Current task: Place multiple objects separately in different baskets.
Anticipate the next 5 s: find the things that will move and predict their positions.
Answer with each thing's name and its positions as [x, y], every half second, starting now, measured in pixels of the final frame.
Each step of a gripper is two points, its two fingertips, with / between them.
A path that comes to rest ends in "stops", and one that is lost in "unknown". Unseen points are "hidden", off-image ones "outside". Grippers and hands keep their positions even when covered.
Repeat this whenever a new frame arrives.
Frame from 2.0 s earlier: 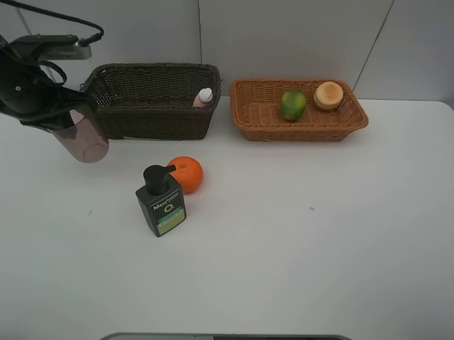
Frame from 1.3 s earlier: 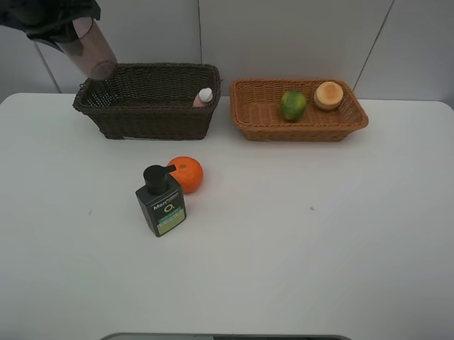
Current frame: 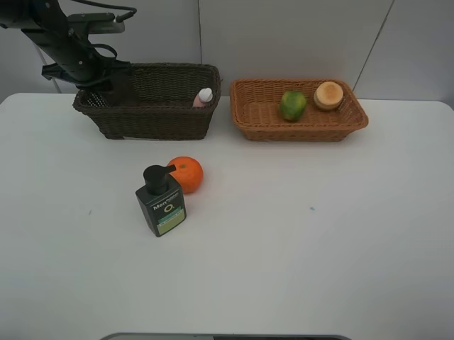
black robot gripper: [109, 93]/[128, 83] [93, 80]/[125, 75] [84, 71]/[126, 71] [112, 79]/[153, 91] [145, 164]/[148, 137] [170, 181]/[172, 155] [181, 206]/[177, 182] [179, 219]/[170, 195] [179, 219]/[170, 195] [179, 213]/[170, 190] [175, 213]/[166, 195]

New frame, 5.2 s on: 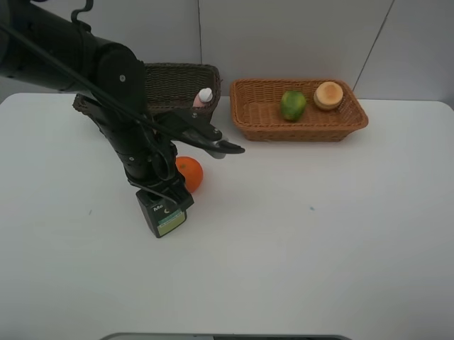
black pump bottle with green label: [161, 203] [160, 190] [148, 139] [137, 70] [148, 63] [154, 77] [158, 85] [154, 92] [150, 91] stops
black robot gripper: [172, 213]/[162, 198] [172, 199]/[162, 185] [154, 143]/[155, 134] [137, 70]/[151, 66] [148, 66]/[162, 61] [155, 80]/[168, 76] [145, 78]/[173, 78] [133, 66]/[174, 70] [112, 44]/[157, 50] [113, 75]/[160, 84] [117, 117]/[166, 128]

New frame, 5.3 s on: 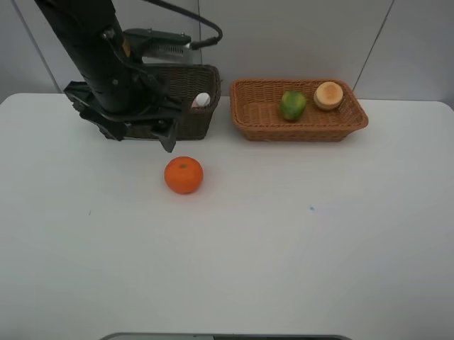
black robot gripper: [120, 140]/[170, 152] [141, 153]/[189, 153] [150, 159]/[197, 158] [153, 162]/[199, 163] [154, 164]/[201, 167] [159, 171]/[203, 175] [162, 170]/[206, 174] [162, 179]/[205, 184] [162, 181]/[204, 186] [163, 178]/[205, 184] [164, 175]/[205, 181]

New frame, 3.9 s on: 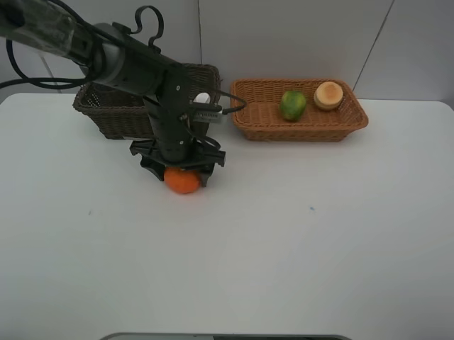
orange: [183, 175] [183, 172] [183, 170] [199, 153] [235, 116] [271, 80] [270, 91] [266, 105] [267, 113] stops
black robot gripper: [162, 181]/[204, 187] [163, 179]/[205, 185] [163, 176]/[205, 182] [180, 157]/[220, 164] [218, 118]/[254, 126] [255, 80]/[288, 88] [255, 90]/[287, 99] [250, 99]/[284, 109] [239, 89]/[280, 99] [211, 49]/[256, 58] [183, 9]/[232, 17]

